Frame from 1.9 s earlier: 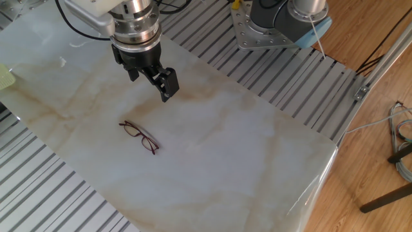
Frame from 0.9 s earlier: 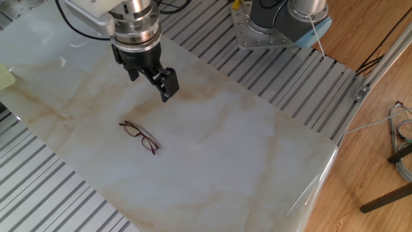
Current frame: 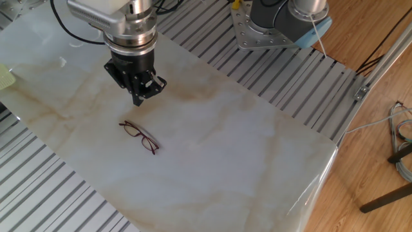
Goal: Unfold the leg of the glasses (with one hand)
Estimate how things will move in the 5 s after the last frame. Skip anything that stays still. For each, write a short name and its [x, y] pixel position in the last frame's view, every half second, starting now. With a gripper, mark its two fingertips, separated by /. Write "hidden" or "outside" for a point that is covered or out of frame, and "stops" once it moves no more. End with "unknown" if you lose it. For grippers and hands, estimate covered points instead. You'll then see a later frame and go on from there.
gripper: [138, 101]/[138, 101] [141, 104]/[140, 104] [144, 109]/[131, 105] [141, 111]/[123, 109] [138, 114]/[122, 116] [134, 119]/[120, 123] [135, 121]/[122, 125] [136, 124]/[124, 128] [139, 127]/[129, 131] [139, 128]/[127, 133] [137, 125]/[124, 131]

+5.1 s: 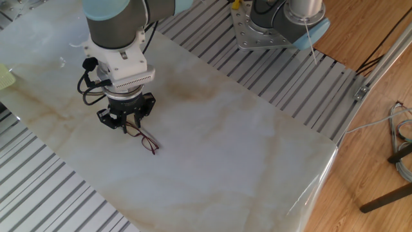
gripper: [138, 126]/[124, 131] [139, 127]/[126, 132] [142, 128]/[129, 133] [144, 130]/[131, 135] [144, 130]/[132, 135] [146, 130]/[133, 135] [145, 130]/[134, 134] [145, 130]/[134, 134] [145, 130]/[135, 134] [140, 131]/[139, 132] [138, 130]/[138, 131]

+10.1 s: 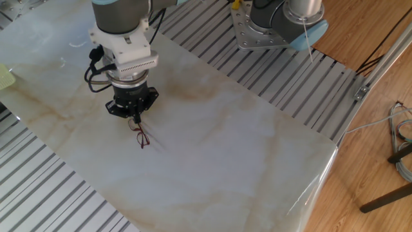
dark red glasses: [139, 131] [140, 128] [144, 122] [143, 122] [143, 115] [140, 112] [136, 108] [134, 106] [130, 103] [126, 102] [126, 105]
gripper: [137, 121]/[136, 122] [136, 114]/[136, 114] [139, 102]/[138, 103] [138, 98]/[137, 98] [138, 88]/[137, 88] [139, 84]/[139, 84] [134, 80]/[134, 80] [126, 76]/[125, 76] [122, 75]/[122, 75] [117, 75]/[116, 75] [117, 79]/[116, 79]

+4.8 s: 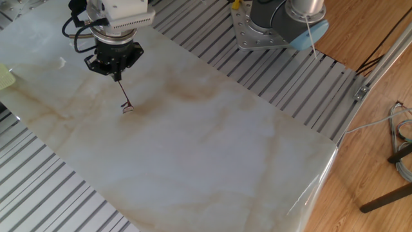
dark red glasses: [127, 104] [124, 107] [124, 107] [124, 109] [126, 110] [127, 111] [135, 130] [136, 135] stops
gripper: [117, 78]/[116, 78] [113, 81]/[113, 81] [111, 82]/[111, 82] [113, 84]/[113, 84] [114, 85]/[113, 86] [114, 86]/[114, 86] [119, 84]/[109, 89] [120, 84]/[109, 89] [119, 84]/[109, 88] [124, 90]/[114, 94] [129, 96]/[121, 98]

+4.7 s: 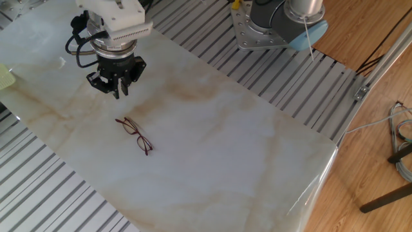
gripper: [125, 93]/[116, 96] [129, 98]/[121, 100] [131, 107]/[123, 108] [129, 107]/[122, 108] [126, 117]/[121, 117] [125, 122]/[121, 122] [125, 128]/[120, 128] [126, 128]/[120, 128] [130, 131]/[124, 131] [133, 134]/[127, 134] [132, 133]/[127, 134]

